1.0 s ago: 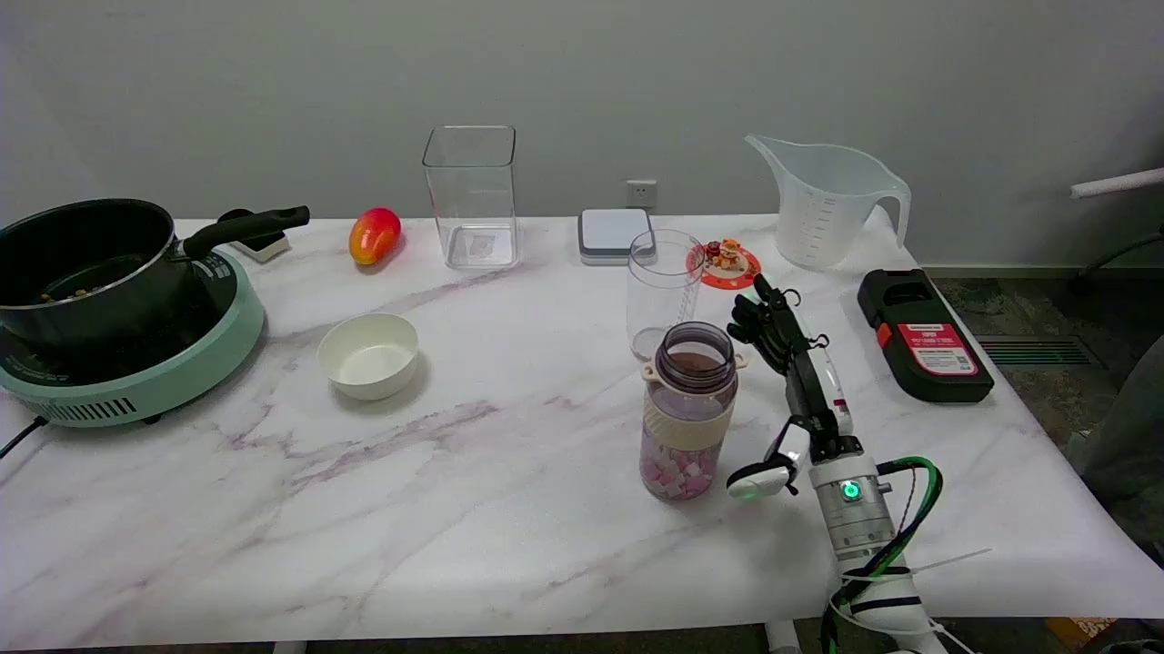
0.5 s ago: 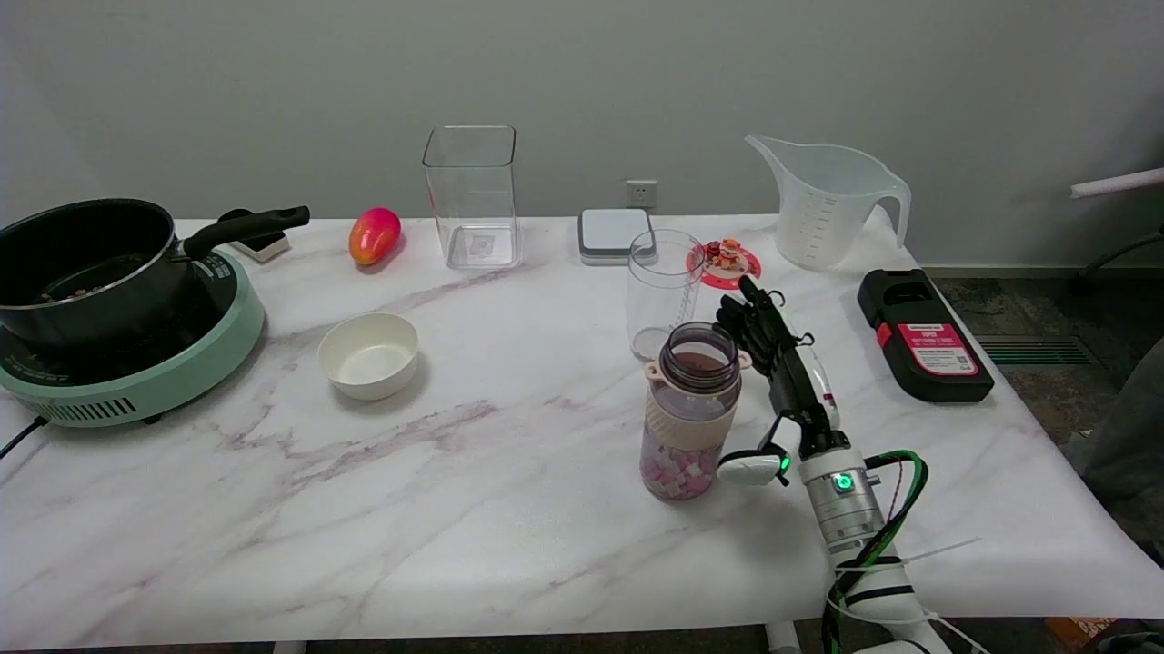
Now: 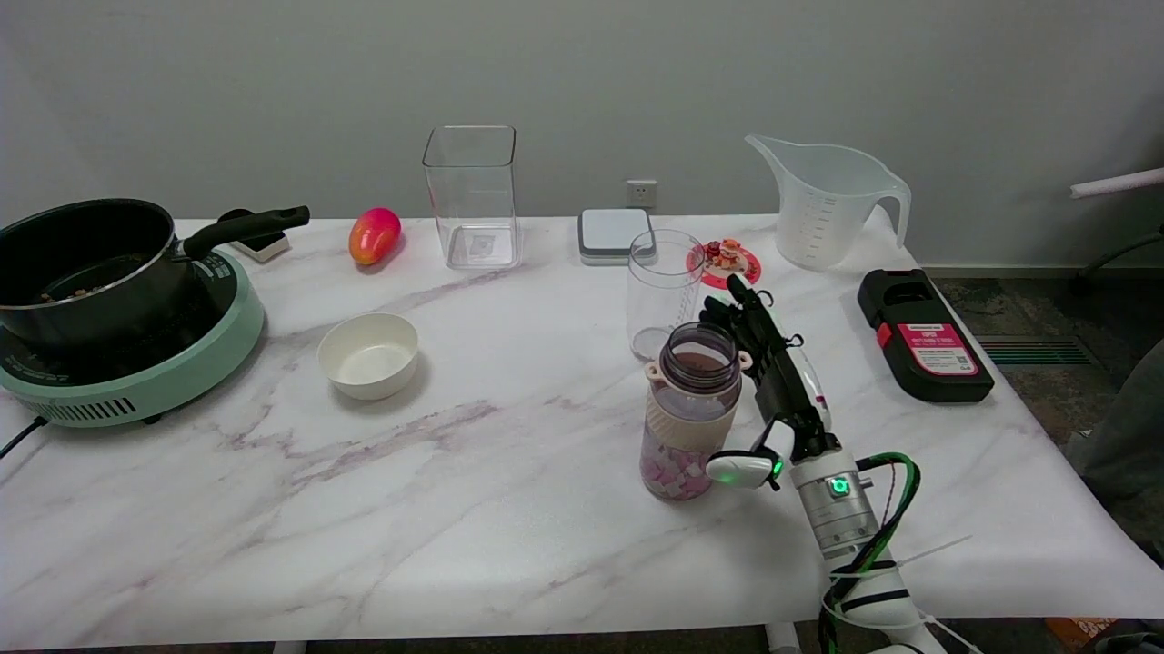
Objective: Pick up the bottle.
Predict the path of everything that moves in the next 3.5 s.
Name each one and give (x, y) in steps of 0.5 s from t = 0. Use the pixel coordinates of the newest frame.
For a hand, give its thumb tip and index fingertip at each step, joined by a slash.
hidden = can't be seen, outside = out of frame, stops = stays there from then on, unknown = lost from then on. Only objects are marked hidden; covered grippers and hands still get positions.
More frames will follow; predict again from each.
pink floral water bottle: (689, 412) (689, 412) (689, 412) (689, 412) (689, 412) (694, 408) (702, 401) (738, 385)
robot hand: (707, 469)/(731, 278) (707, 494)/(722, 297) (703, 510)/(711, 310) (693, 513)/(698, 314) (674, 505)/(685, 315) (656, 478)/(684, 326) (653, 447)/(689, 342) (682, 423)/(720, 332)

